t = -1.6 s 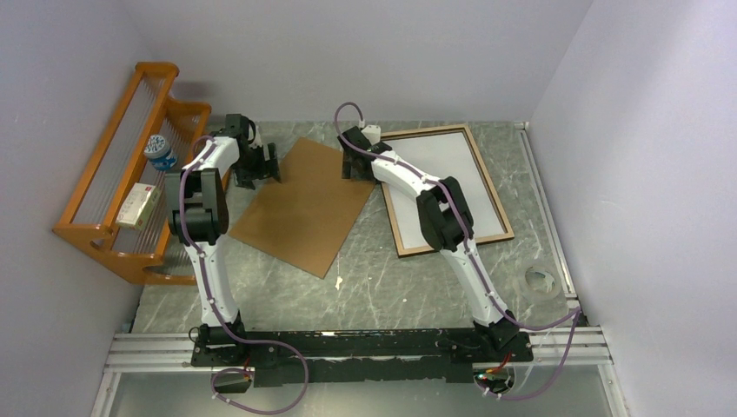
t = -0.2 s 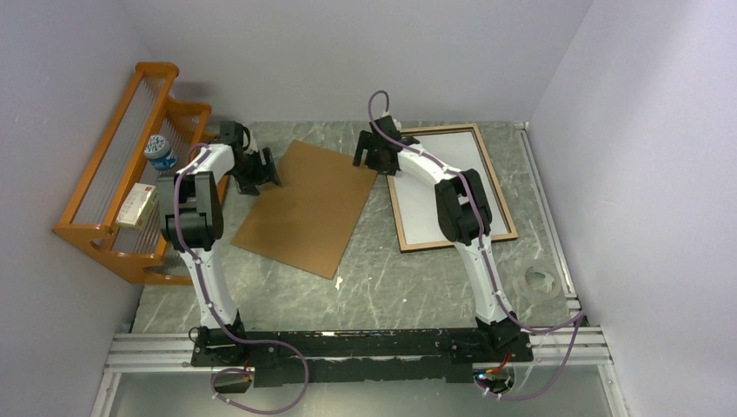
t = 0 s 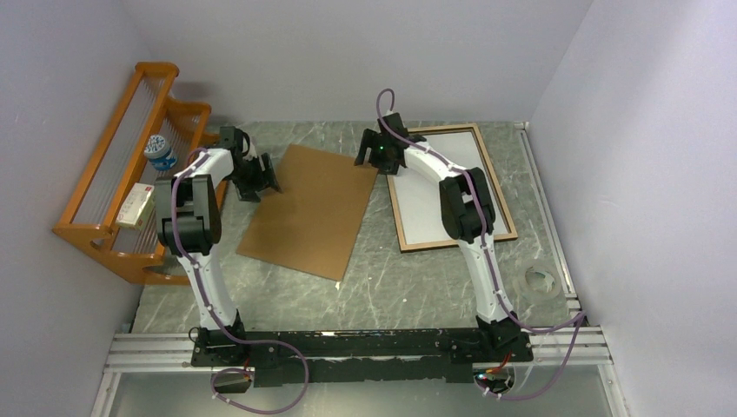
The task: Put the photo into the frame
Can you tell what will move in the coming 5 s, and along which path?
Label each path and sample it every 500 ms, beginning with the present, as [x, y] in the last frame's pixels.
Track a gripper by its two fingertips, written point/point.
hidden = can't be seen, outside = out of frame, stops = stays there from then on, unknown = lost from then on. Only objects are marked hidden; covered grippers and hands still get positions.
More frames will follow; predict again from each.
brown backing board: [312, 208] [313, 213] [313, 217] [318, 216] [344, 201] [366, 211] [368, 210] [364, 202] [366, 195] [358, 165] [333, 151]
robot's left gripper: [261, 201]/[281, 192] [258, 225]/[282, 212] [262, 226]/[280, 216] [267, 226]/[281, 216] [293, 227]/[307, 217] [317, 234]/[330, 223] [319, 234]/[332, 223] [317, 234]/[331, 223] [311, 225]/[329, 215] [274, 149]/[301, 138] [277, 94]/[302, 86]
robot's right gripper: [355, 165]/[377, 173] [354, 185]/[377, 191] [352, 211]/[369, 219] [356, 206]/[371, 214] [375, 172]/[389, 180] [401, 187]/[415, 195] [400, 197]/[414, 204] [391, 190]/[396, 193] [389, 192]/[390, 193] [381, 170]/[381, 170] [360, 160]/[360, 160]

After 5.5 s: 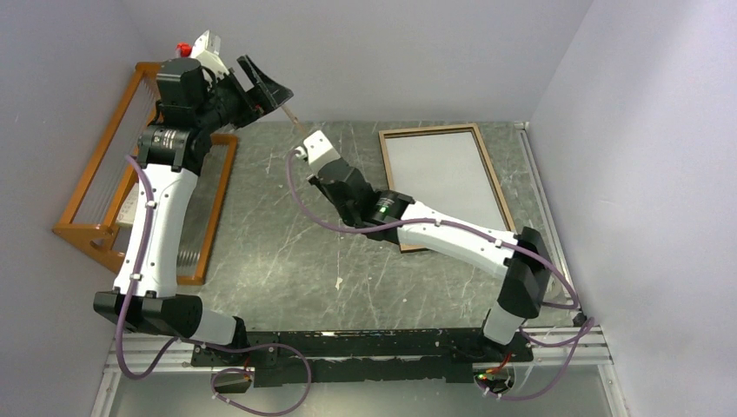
brown backing board: [316, 152] [307, 165] [305, 150] [318, 114] [337, 106] [341, 113] [342, 123] [340, 129] [341, 144] [342, 151] [342, 159]
robot's left gripper: [264, 106]/[289, 91] [260, 130]/[265, 126] [263, 121]/[263, 121] [265, 87]/[265, 87] [275, 57]/[275, 57] [281, 67]/[281, 67] [282, 73]/[282, 73] [282, 74]/[282, 74] [280, 83]/[284, 73] [267, 84]/[282, 84] [242, 108]/[261, 101]
robot's right gripper: [333, 170]/[333, 170] [315, 182]/[315, 182] [286, 204]/[310, 174] [309, 164]/[338, 138] [413, 114]/[435, 121] [404, 111]/[412, 109] [402, 109]/[402, 108] [390, 113]/[390, 113] [387, 122]/[387, 122] [387, 128]/[387, 128] [388, 137]/[388, 137]

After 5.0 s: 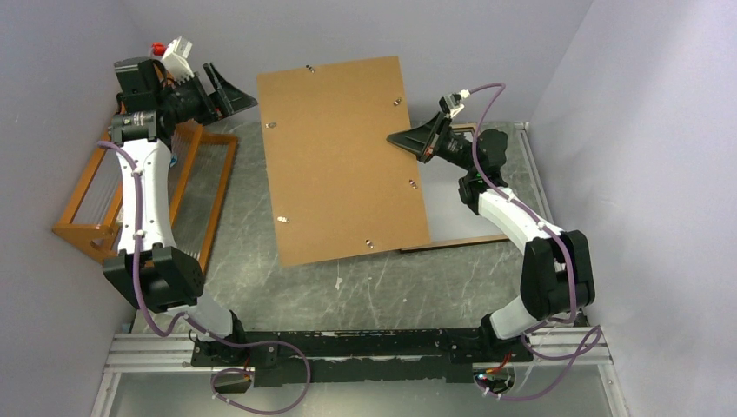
brown backing board: [342, 159] [328, 183] [320, 202] [325, 205] [346, 193] [396, 177] [447, 161] [475, 166] [478, 178] [478, 180] [464, 183]
wooden picture frame: [446, 185] [446, 185] [446, 185] [446, 185] [446, 185] [446, 185] [446, 185] [446, 185] [446, 185] [445, 186] [408, 199]
robot's left gripper: [237, 109]/[256, 100] [238, 90]/[258, 88] [259, 110]/[276, 113] [255, 119]/[272, 126] [253, 129]/[270, 137] [247, 133]/[268, 128] [325, 177]/[341, 165] [379, 182]/[392, 173] [386, 191]/[395, 187] [387, 191]/[392, 189] [360, 192]/[365, 191]
robot's right gripper: [388, 137]/[388, 137] [368, 157]/[368, 157] [358, 168]/[358, 168] [359, 168]/[359, 168] [369, 156]/[369, 156] [413, 135]/[413, 135] [501, 139]/[501, 139] [521, 159]/[521, 159] [522, 170]/[522, 170] stops

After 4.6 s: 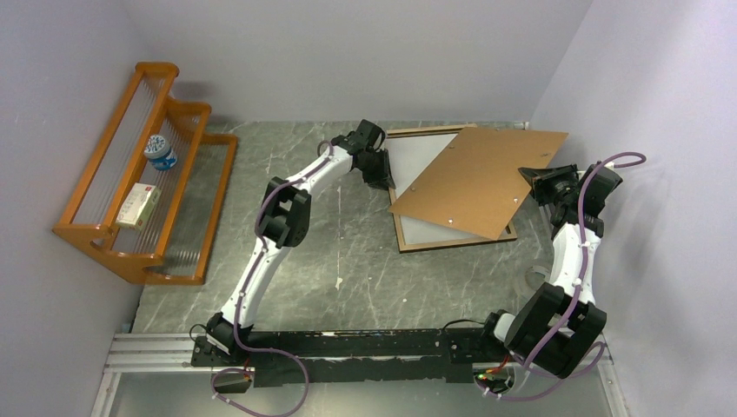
brown backing board: [478, 180] [459, 184] [420, 190] [385, 202] [373, 208] [367, 213] [366, 217] [365, 219] stops
wooden picture frame: [444, 187] [394, 204] [369, 214] [364, 222] stops
robot's left gripper: [386, 190]/[391, 189] [342, 193]/[346, 192] [314, 212]/[318, 211] [300, 218]/[310, 214] [297, 211]/[306, 207] [301, 217]/[308, 213] stops
robot's right gripper: [522, 170]/[522, 170] [507, 169]/[507, 169] [446, 165]/[446, 165] [414, 177]/[414, 177] [404, 186]/[404, 186] [399, 192]/[399, 192] [399, 195]/[399, 195] [393, 201]/[396, 206] [383, 199]/[397, 215] [389, 206]/[413, 221] [405, 208]/[432, 220]

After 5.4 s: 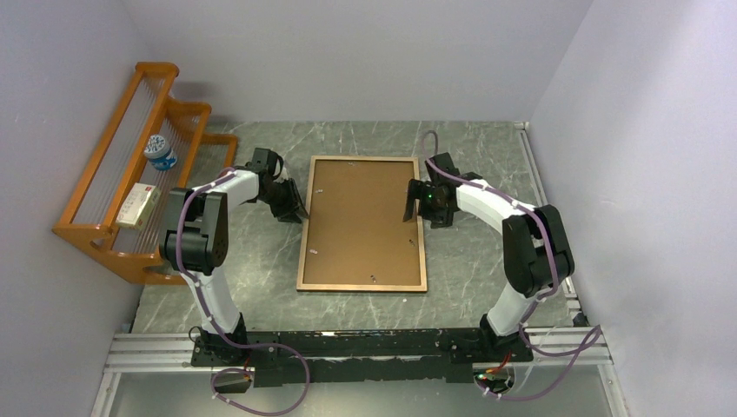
robot's left gripper: [301, 221]/[308, 217] [302, 221]/[308, 217] [303, 221]/[309, 218] [303, 221]/[309, 218] [303, 222]/[309, 218] [302, 222]/[310, 217] [303, 222]/[311, 217] [303, 221]/[311, 217] [303, 221]/[311, 217] [302, 224]/[310, 219] [302, 244]/[308, 240]
robot's right gripper: [405, 220]/[431, 225] [407, 237]/[423, 236] [409, 240]/[423, 238] [418, 239]/[423, 239] [410, 233]/[426, 233] [404, 195]/[422, 198] [407, 189]/[426, 193] [412, 190]/[422, 191] [413, 189]/[425, 191] [385, 186]/[394, 188] [324, 242]/[329, 241]

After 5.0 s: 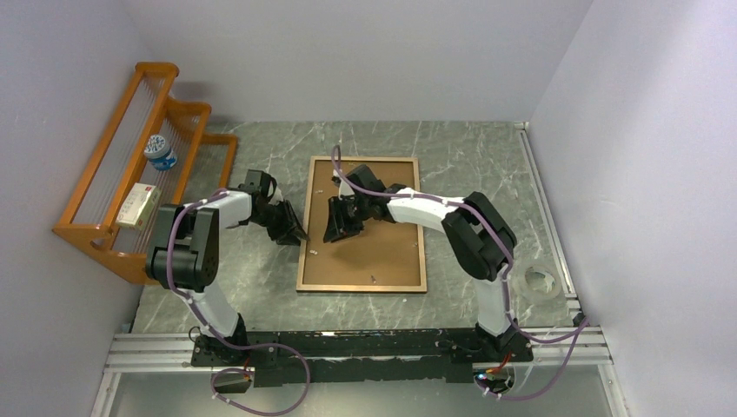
robot's left gripper: [302, 243]/[308, 239] [303, 247]/[307, 244] [303, 247]/[308, 244] [302, 246]/[307, 243] [299, 227]/[308, 221] [299, 221]/[307, 215] stops
robot's right gripper: [325, 240]/[331, 240] [313, 254]/[317, 253] [306, 258]/[309, 257] [308, 259]/[315, 257] [329, 212]/[339, 213] [317, 194]/[326, 196] [309, 190]/[318, 191] [308, 190]/[315, 191] [308, 194]/[316, 195] stops

